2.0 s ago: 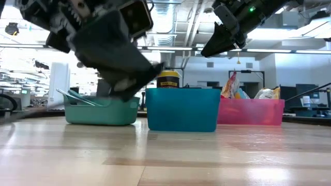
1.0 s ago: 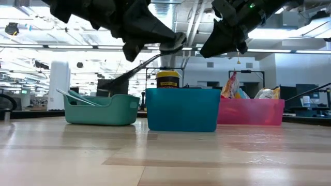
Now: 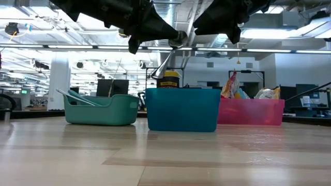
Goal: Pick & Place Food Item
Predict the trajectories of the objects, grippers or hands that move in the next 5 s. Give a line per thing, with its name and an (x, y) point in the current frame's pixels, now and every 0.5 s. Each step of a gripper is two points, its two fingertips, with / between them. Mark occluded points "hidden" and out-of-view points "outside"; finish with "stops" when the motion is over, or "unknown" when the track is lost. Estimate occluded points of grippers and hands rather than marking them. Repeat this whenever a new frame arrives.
metal spoon: (169, 56) (170, 56) (170, 55) (171, 54) (171, 54) (172, 54) (180, 50) (188, 41) (190, 39) (183, 43) (166, 45)
robot's left gripper: (177, 35)/(177, 35) (178, 33)/(178, 33) (178, 33)/(178, 33) (178, 33)/(178, 33) (178, 34)/(178, 33) (173, 27)/(176, 18) (164, 25)/(167, 17) (161, 28)/(163, 23) (161, 29)/(163, 23) (153, 42)/(156, 38) (148, 50)/(150, 47)
robot's right gripper: (194, 27)/(195, 33) (183, 35)/(184, 41) (181, 33)/(182, 39) (181, 36)/(181, 36) (181, 36)/(181, 36) (181, 36)/(181, 36) (191, 26)/(191, 26) (202, 22)/(202, 22) (205, 17)/(205, 17) (199, 21)/(199, 21) (179, 30)/(179, 30)

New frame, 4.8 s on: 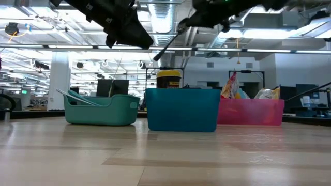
metal spoon: (172, 40) (157, 53) (165, 56) (172, 53) (176, 37) (176, 32) (169, 26) (162, 22) (155, 24) (148, 26) (146, 28)
robot's left gripper: (150, 46)/(153, 43) (145, 54)/(148, 51) (138, 67)/(141, 64) (139, 59)/(143, 57) (138, 60)/(142, 58) (130, 45)/(130, 41) (129, 38)/(129, 32) (129, 29)/(129, 24) (129, 26)/(128, 21) (129, 26)/(128, 20) (134, 32)/(134, 27)
robot's right gripper: (187, 23)/(187, 23) (173, 39)/(173, 39) (174, 46)/(174, 46) (193, 48)/(193, 48) (197, 30)/(197, 30) (197, 30)/(197, 30) (190, 22)/(190, 22) (183, 21)/(183, 21) (177, 20)/(177, 20) (175, 21)/(175, 21) (167, 27)/(167, 27)

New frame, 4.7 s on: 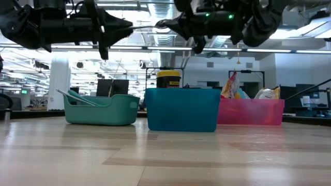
metal spoon: (145, 27) (146, 29) (148, 31) (149, 31) (150, 30) (151, 30) (151, 30) (149, 29) (145, 31) (140, 39) (132, 53)
robot's left gripper: (133, 29)/(132, 23) (134, 31)/(134, 28) (134, 31)/(134, 29) (134, 32)/(134, 31) (134, 33)/(134, 31) (134, 33)/(134, 33) (134, 33)/(134, 33) (134, 34)/(134, 34) (129, 31)/(129, 31) (122, 40)/(122, 40) (113, 58)/(113, 58)
robot's right gripper: (168, 24)/(168, 24) (170, 29)/(170, 29) (171, 29)/(171, 29) (173, 29)/(173, 29) (173, 28)/(173, 28) (173, 28)/(173, 28) (171, 29)/(172, 31) (170, 27)/(173, 31) (175, 26)/(177, 29) (183, 29)/(186, 32) (183, 34)/(185, 37)

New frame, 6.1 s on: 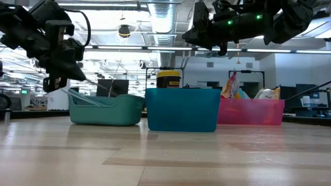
metal spoon: (98, 85) (96, 88) (92, 93) (89, 97) (88, 99) (86, 98) (83, 98) (81, 97) (89, 95) (91, 96) (87, 101)
robot's left gripper: (84, 79)/(84, 79) (75, 84)/(75, 84) (75, 83)/(76, 83) (74, 85)/(75, 80) (76, 86)/(79, 77) (71, 84)/(73, 73) (60, 84)/(63, 67) (55, 80)/(58, 63) (87, 66)/(88, 50) (80, 84)/(84, 70) (85, 88)/(90, 77)

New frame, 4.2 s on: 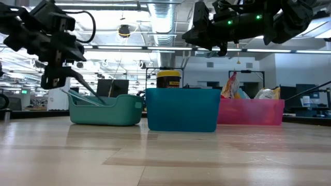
metal spoon: (94, 94) (89, 99) (86, 101) stops
robot's left gripper: (82, 76)/(86, 61) (82, 87)/(87, 74) (98, 77)/(102, 68) (112, 28)/(112, 19) (128, 35)/(128, 27) (125, 24)/(125, 23) (119, 21)/(119, 20) (120, 26)/(120, 26) (119, 40)/(119, 40) (102, 47)/(102, 46) (96, 38)/(96, 38)
robot's right gripper: (182, 38)/(185, 41) (182, 38)/(185, 40) (182, 38)/(185, 41) (183, 40)/(186, 42) (179, 43)/(180, 44) (187, 28)/(187, 28) (201, 30)/(201, 30) (199, 39)/(199, 39) (207, 44)/(207, 44) (222, 59)/(222, 59) (238, 51)/(238, 51)

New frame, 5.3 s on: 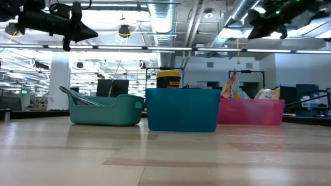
robot's left gripper: (98, 35)/(98, 35) (93, 30)/(93, 30) (92, 27)/(92, 27) (88, 19)/(88, 19) (83, 14)/(83, 14) (78, 10)/(78, 10) (84, 27)/(84, 27) (88, 50)/(88, 50) (87, 61)/(87, 61) stops
robot's right gripper: (247, 39)/(247, 39) (255, 39)/(255, 39) (255, 34)/(255, 34) (267, 15)/(267, 15) (276, 14)/(276, 14) (266, 27)/(266, 27) (260, 44)/(260, 44) (257, 63)/(257, 63) (258, 73)/(258, 73) stops

